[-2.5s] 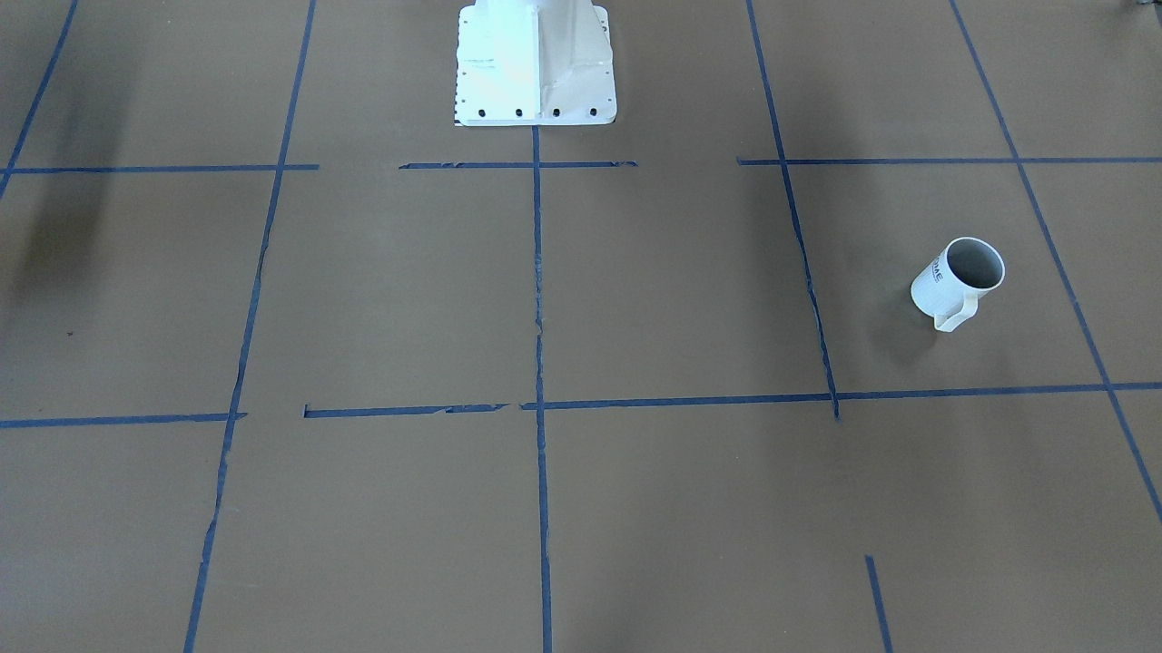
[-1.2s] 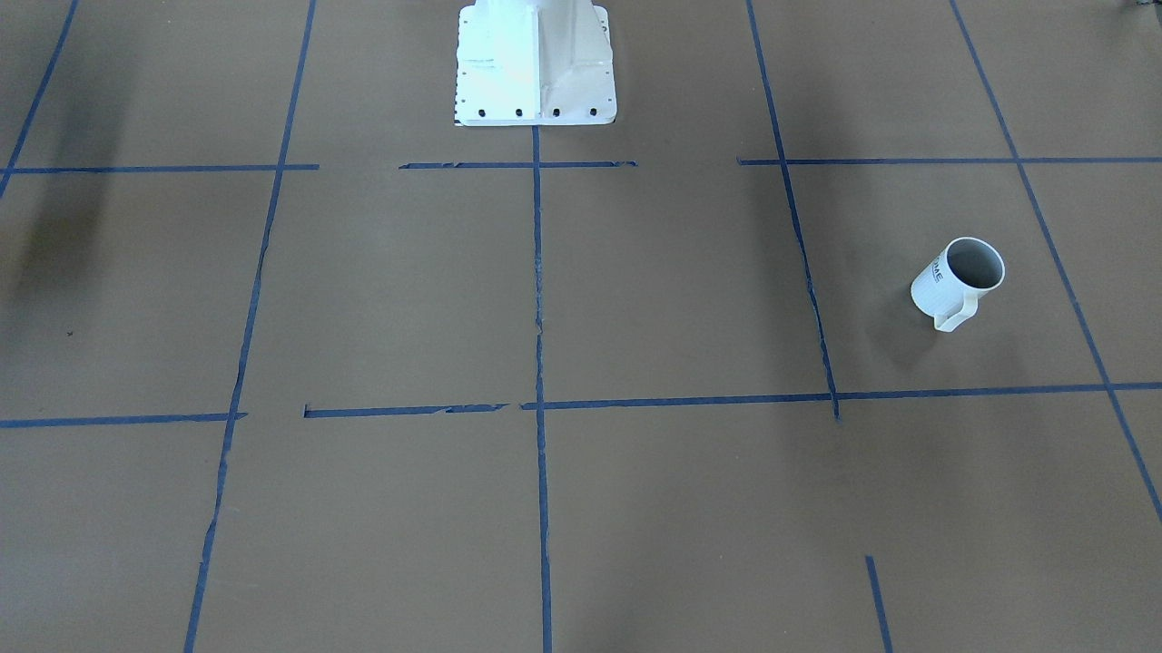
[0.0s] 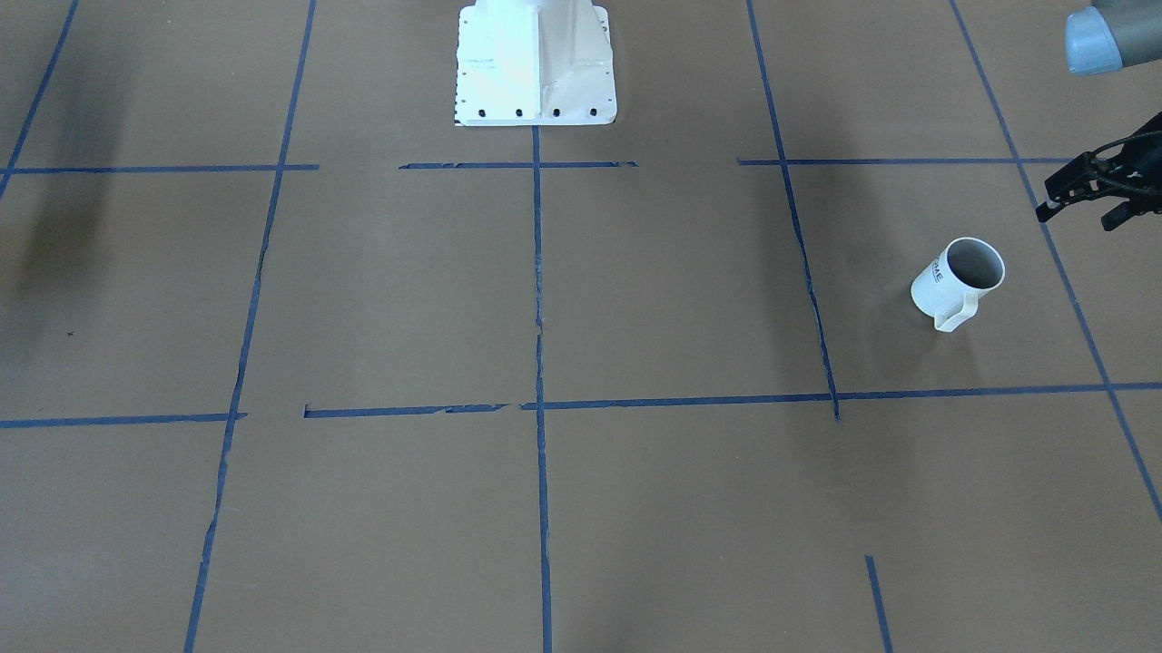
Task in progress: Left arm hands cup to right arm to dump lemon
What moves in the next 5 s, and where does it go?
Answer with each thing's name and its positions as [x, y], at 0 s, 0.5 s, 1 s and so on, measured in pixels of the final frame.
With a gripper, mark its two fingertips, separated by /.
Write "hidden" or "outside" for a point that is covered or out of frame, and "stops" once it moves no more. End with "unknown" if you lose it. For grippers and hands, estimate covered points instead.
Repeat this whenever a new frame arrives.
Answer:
white mug: [957, 283] [957, 283] [955, 282] [951, 280] [908, 275] [809, 262] [717, 252] [664, 250] [611, 249] [572, 233] [544, 212]
robot's left gripper: [1098, 228]/[1038, 220] [1057, 264]/[996, 253] [1028, 275]/[973, 264] [992, 280]/[970, 275] [963, 280]/[961, 280] [886, 266]/[883, 267] [739, 229]/[736, 230] [658, 226]/[655, 227] [627, 230]/[625, 231] [591, 201]/[588, 202] [565, 182]/[562, 183]
robot's right gripper: outside outside outside outside outside [77, 198]/[10, 226] [244, 239]/[177, 269] [397, 220]/[330, 250] [500, 174]/[437, 202] [534, 178]/[468, 202] [537, 177]/[471, 200]

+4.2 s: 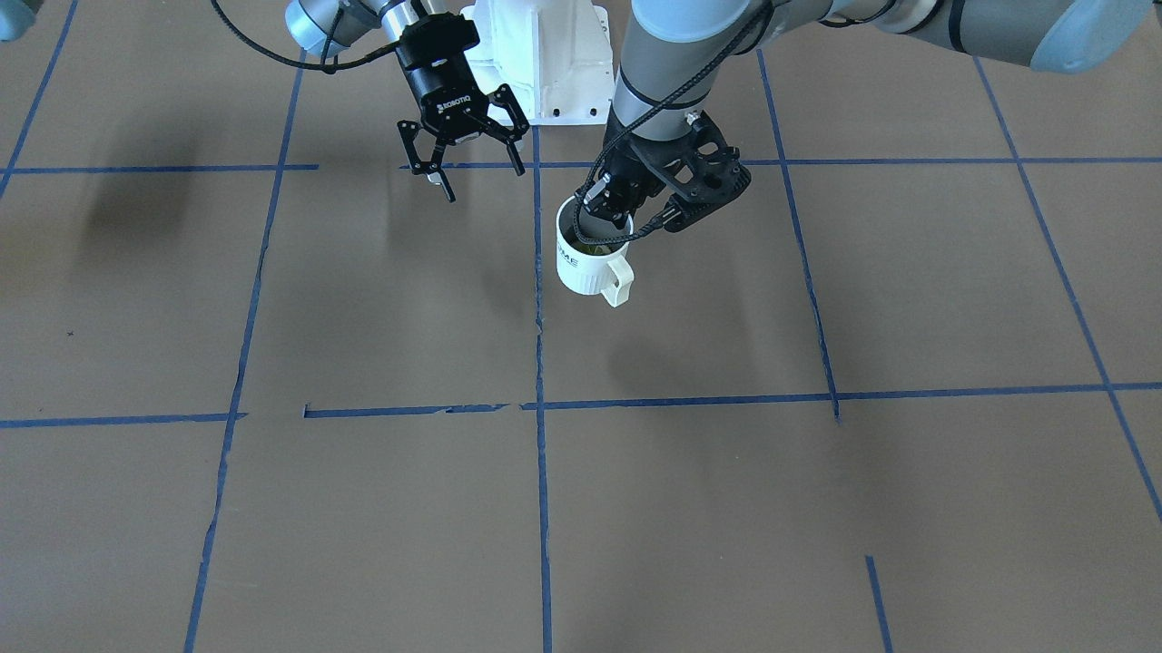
white mug: [594, 249] [561, 225] [539, 208] [524, 195] [515, 185] [509, 177] [504, 170] [505, 161] [454, 173] [351, 205] [249, 238]
robot's left gripper: [619, 222]/[616, 224] [579, 193]/[577, 194] [560, 179]/[558, 180] [545, 166]/[542, 168] [538, 157]/[536, 158] [532, 145]/[530, 146] [533, 141]/[527, 143] [554, 110]/[501, 127] [586, 99]/[518, 117] [640, 119]/[574, 139] [668, 138]/[602, 159]
robot's right gripper: [518, 178]/[454, 203] [535, 179]/[469, 201] [539, 175]/[473, 198] [542, 171]/[478, 194] [542, 171]/[478, 194] [539, 178]/[475, 199] [533, 186]/[475, 204] [536, 180]/[478, 198] [529, 176]/[470, 194] [444, 202]/[376, 219] [241, 279]/[170, 289]

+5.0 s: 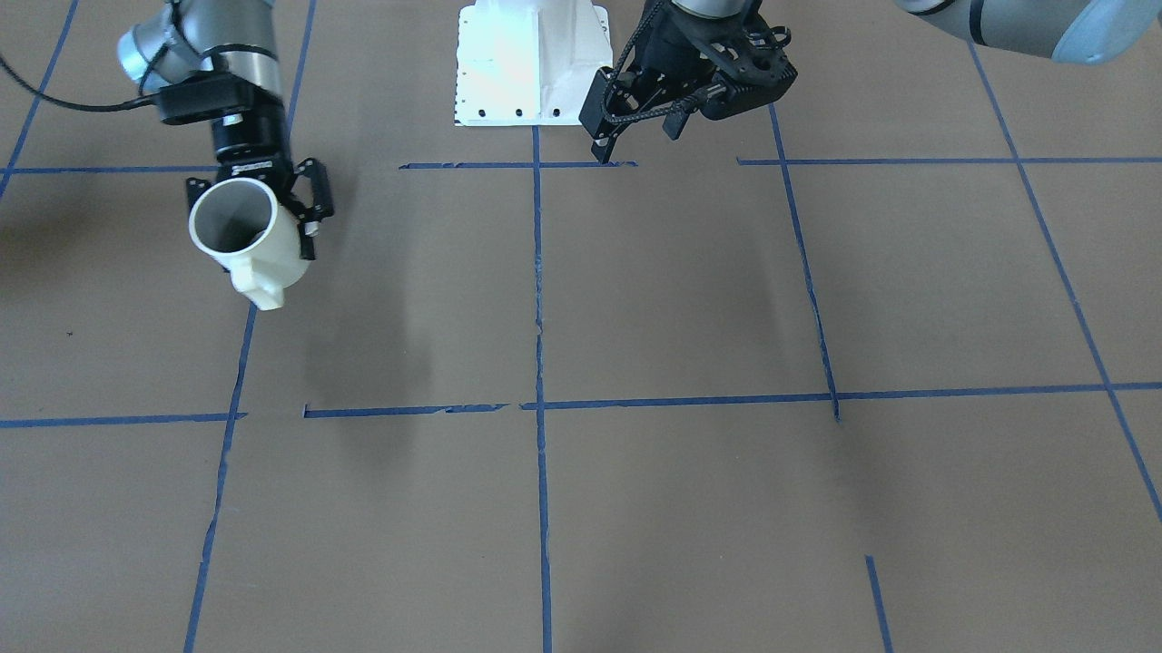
robot's left gripper: [668, 138]/[602, 159] [669, 137]/[604, 158] [672, 140]/[607, 161] [672, 138]/[607, 158] [672, 137]/[607, 157] [672, 132]/[606, 151] [674, 129]/[608, 147] [678, 124]/[612, 141] [681, 124]/[615, 141] [690, 130]/[626, 149] [687, 129]/[623, 148]
robot's right gripper: [243, 279]/[172, 288] [53, 271]/[12, 280] outside outside outside outside outside outside outside outside outside

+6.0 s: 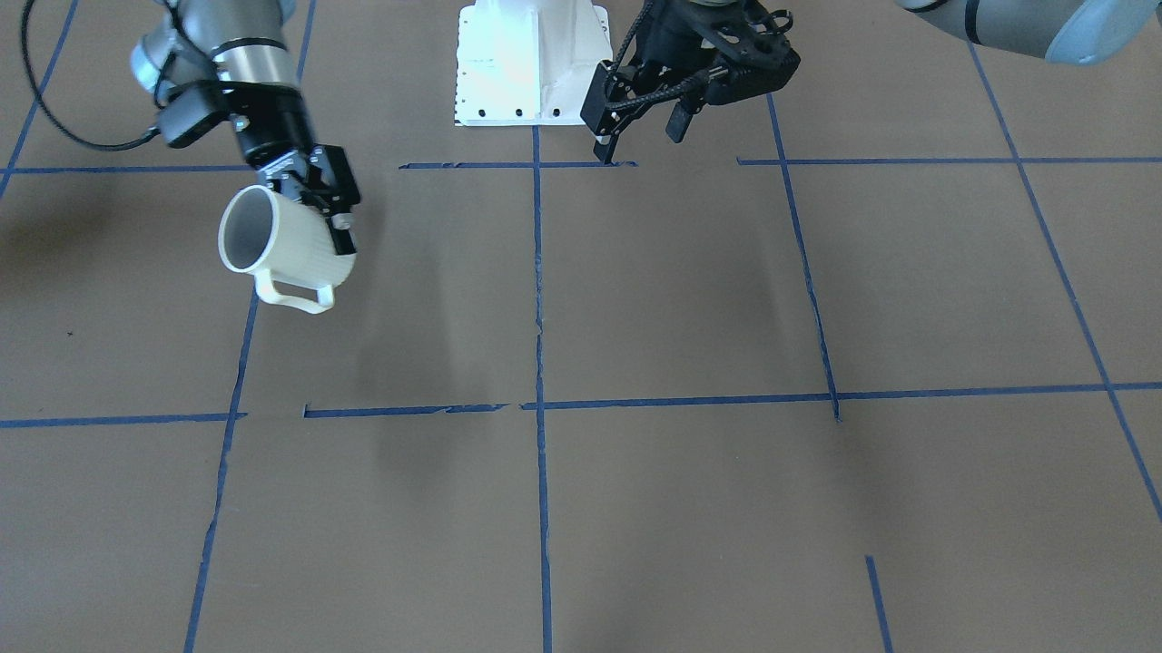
white mug: [285, 245] [416, 220] [478, 210] [493, 210] [501, 210] [502, 208] [503, 207] [503, 199] [503, 191] [517, 186] [633, 212]
robot's left gripper: [660, 145]/[594, 163] [612, 162]/[543, 178] [590, 170]/[521, 195] [569, 169]/[505, 195] [555, 158]/[496, 176] [548, 162]/[513, 173] [544, 163]/[515, 171] [539, 165]/[520, 170] [535, 164]/[530, 165] [532, 150]/[528, 151] [588, 156]/[585, 157]
robot's right gripper: [374, 254]/[322, 273] [489, 237]/[427, 248] [519, 237]/[458, 244] [528, 238]/[466, 243] [535, 234]/[474, 240] [535, 233]/[474, 239] [538, 229]/[476, 236] [540, 226]/[478, 233] [544, 220]/[476, 229] [536, 233]/[471, 239] [537, 238]/[471, 249]

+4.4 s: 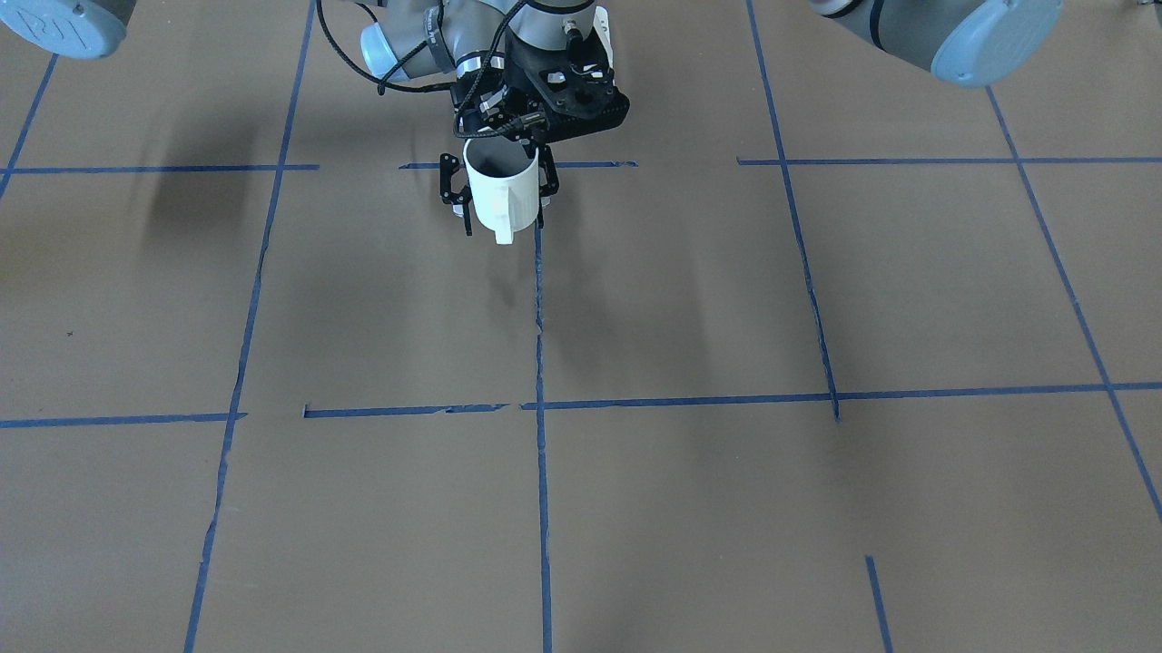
white mug: [503, 183] [619, 209] [734, 234] [836, 253] [889, 249] [942, 245] [950, 270] stops
robot's left gripper: [532, 152]/[528, 153] [572, 152]/[569, 153] [741, 200]/[738, 200] [898, 235]/[895, 235] [971, 234]/[968, 234] [983, 231]/[980, 231] [986, 254]/[983, 254] [1004, 254]/[979, 256] [1102, 236]/[1040, 240] outside/[1094, 212] outside/[1120, 184]
robot's right gripper: [537, 230]/[472, 237] [538, 238]/[473, 248] [474, 256]/[406, 268] [363, 254]/[291, 267] [264, 243]/[184, 250] [177, 230]/[95, 240] [164, 225]/[82, 238] [151, 225]/[69, 237] [95, 222]/[13, 232] outside outside

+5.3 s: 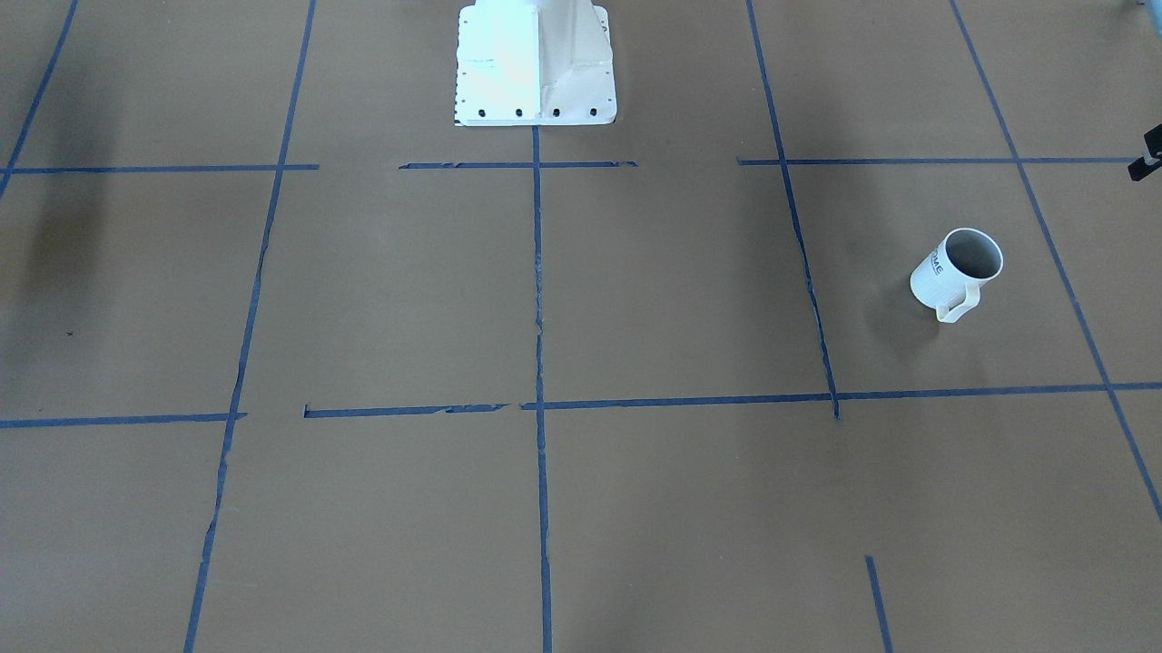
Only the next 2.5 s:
robot's left gripper: outside/[1131, 177] outside/[1160, 173] outside outside outside outside/[1157, 156]

